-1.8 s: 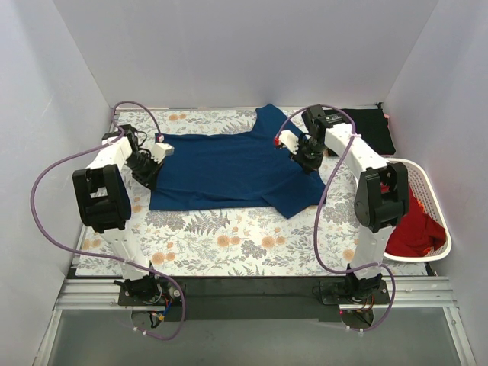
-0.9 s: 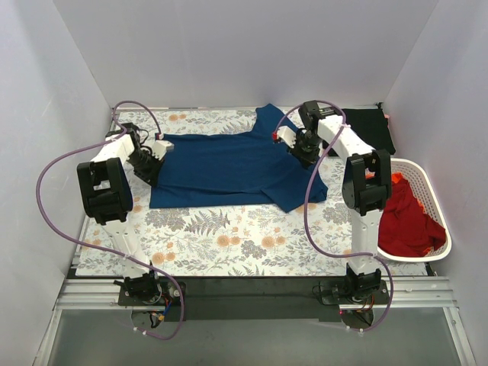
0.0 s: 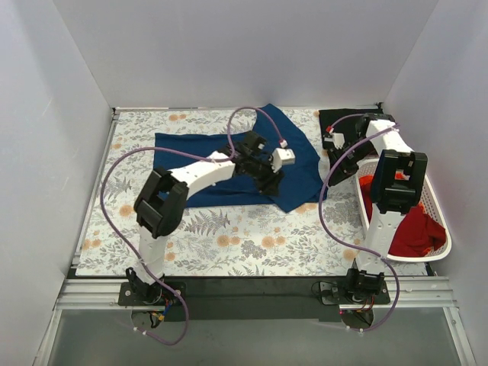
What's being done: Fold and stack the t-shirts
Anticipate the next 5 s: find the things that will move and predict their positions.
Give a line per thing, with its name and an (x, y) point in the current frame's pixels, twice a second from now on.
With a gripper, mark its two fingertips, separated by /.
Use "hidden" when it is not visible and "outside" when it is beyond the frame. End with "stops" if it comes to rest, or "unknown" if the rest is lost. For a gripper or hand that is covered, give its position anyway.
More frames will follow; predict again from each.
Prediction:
robot's left gripper: (275, 188)/(278, 195) (288, 203)/(291, 211) (290, 207)/(291, 212) (290, 207)/(291, 211) (290, 208)/(291, 211) (289, 209)/(290, 210) (285, 192)/(286, 193) (273, 157)/(273, 158) (263, 152)/(264, 153) (257, 149)/(258, 150) (256, 151)/(256, 152)
robot's right gripper: (329, 186)/(332, 185) (325, 194)/(328, 194) (324, 193)/(329, 192) (318, 186)/(325, 185) (318, 189)/(323, 188) (316, 187)/(316, 187) (311, 166)/(311, 166) (303, 146)/(303, 146) (298, 141)/(298, 141) (292, 137)/(292, 137) (293, 136)/(293, 136)

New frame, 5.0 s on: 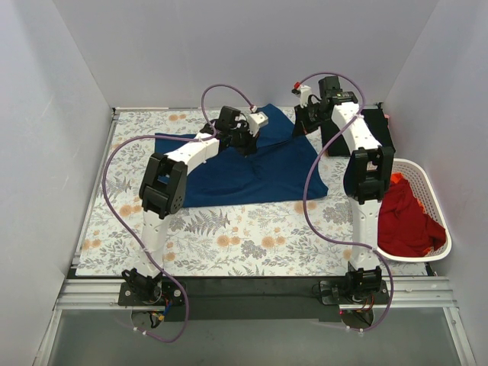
robot's left gripper: (256, 150)/(257, 151) (238, 147)/(245, 151) (156, 160)/(165, 159) (157, 174)/(164, 174) (156, 178)/(164, 178) (158, 180)/(161, 181) (153, 179)/(154, 179) (160, 164)/(163, 165) (235, 175)/(239, 178) (234, 183)/(238, 186) (237, 183)/(238, 184)
robot's right gripper: (293, 135)/(293, 135) (293, 143)/(301, 139) (312, 177)/(317, 174) (314, 189)/(319, 186) (315, 193)/(319, 190) (315, 193)/(319, 190) (315, 193)/(320, 190) (312, 184)/(315, 182) (311, 185)/(313, 183) (313, 190)/(315, 188) (314, 191)/(317, 190)

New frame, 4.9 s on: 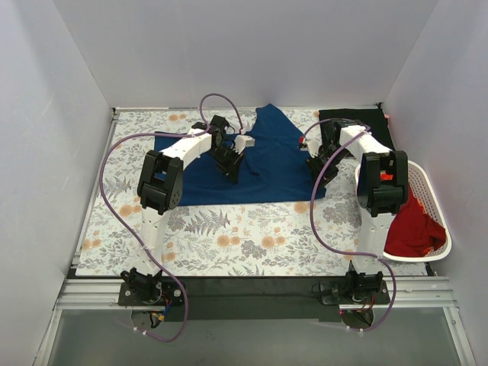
blue t-shirt: (238, 163) (238, 163) (238, 163) (240, 171) (241, 189) stops
robot's left gripper: (237, 182)/(238, 183) (236, 172)/(240, 176) (179, 166)/(186, 167) (168, 200)/(175, 201) (165, 224)/(174, 225) (170, 205)/(178, 205) (167, 177)/(178, 177) (165, 162)/(176, 160) (160, 165)/(173, 162) (159, 158)/(171, 155) (157, 152)/(169, 151)
robot's right gripper: (315, 191)/(317, 190) (315, 193)/(317, 191) (312, 184)/(314, 182) (316, 193)/(318, 192) (324, 218)/(326, 216) (314, 201)/(316, 199) (309, 166)/(314, 162) (304, 153)/(313, 149) (295, 155)/(302, 151) (299, 151)/(299, 151) (298, 152)/(298, 152)

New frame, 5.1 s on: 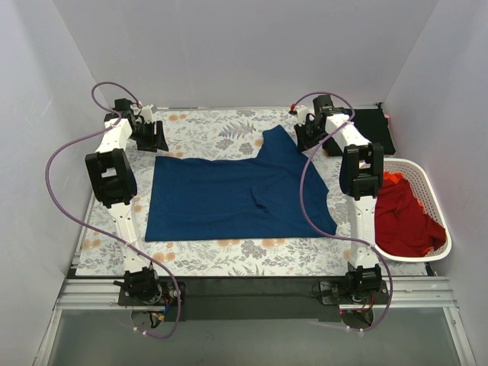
blue t-shirt: (242, 192) (242, 192) (242, 192) (242, 192) (242, 193) (241, 198) (243, 205) (243, 207) (242, 205) stops
robot's left gripper: (157, 151)/(168, 150) (158, 156)/(166, 156) (163, 156)/(164, 156) (163, 157)/(164, 157) (158, 153)/(159, 153) (155, 155)/(156, 155) (153, 175)/(155, 175) (156, 194)/(157, 194) (149, 173)/(151, 173) (152, 186)/(153, 186) (148, 159)/(149, 159)
robot's right gripper: (298, 152)/(298, 152) (299, 152)/(299, 152) (301, 150)/(301, 150) (302, 141)/(302, 141) (306, 143)/(306, 143) (311, 148)/(311, 148) (316, 168)/(316, 168) (316, 193)/(316, 193) (317, 178)/(317, 178) (317, 194)/(317, 194) (316, 174)/(316, 174)

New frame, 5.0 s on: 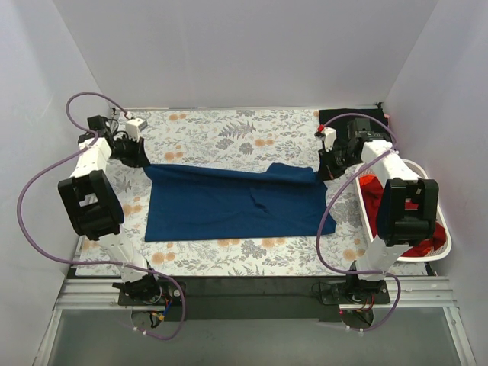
robot's left gripper: (149, 163)/(150, 164) (153, 196)/(154, 197) (149, 174)/(158, 180) (234, 154)/(244, 158) (257, 161)/(267, 164) (269, 163)/(278, 166) (275, 168)/(277, 169) (274, 172)/(275, 172) (270, 177)/(271, 178) (265, 209)/(266, 210) (262, 215)/(262, 216)
robot's right gripper: (316, 180)/(316, 180) (316, 199)/(316, 199) (314, 193)/(319, 190) (314, 165)/(319, 163) (312, 171)/(318, 170) (310, 174)/(315, 174) (310, 174)/(310, 174) (308, 170)/(308, 170) (307, 190)/(307, 190) (308, 211)/(308, 211) (306, 219)/(306, 219)

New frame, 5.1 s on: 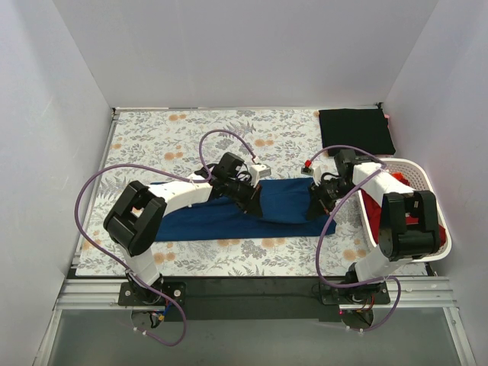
robot's left gripper: (262, 214)/(263, 215) (260, 201)/(261, 202) (261, 191)/(262, 192) (259, 186)/(261, 187) (254, 179)/(261, 183) (260, 174)/(265, 177) (261, 197)/(267, 198) (260, 198)/(267, 199) (260, 192)/(269, 193) (258, 203)/(266, 204) (256, 193)/(263, 194)
robot's right gripper: (306, 217)/(306, 217) (304, 205)/(304, 205) (304, 195)/(304, 195) (304, 188)/(304, 188) (302, 187)/(309, 183) (297, 181)/(300, 179) (294, 193)/(297, 192) stops

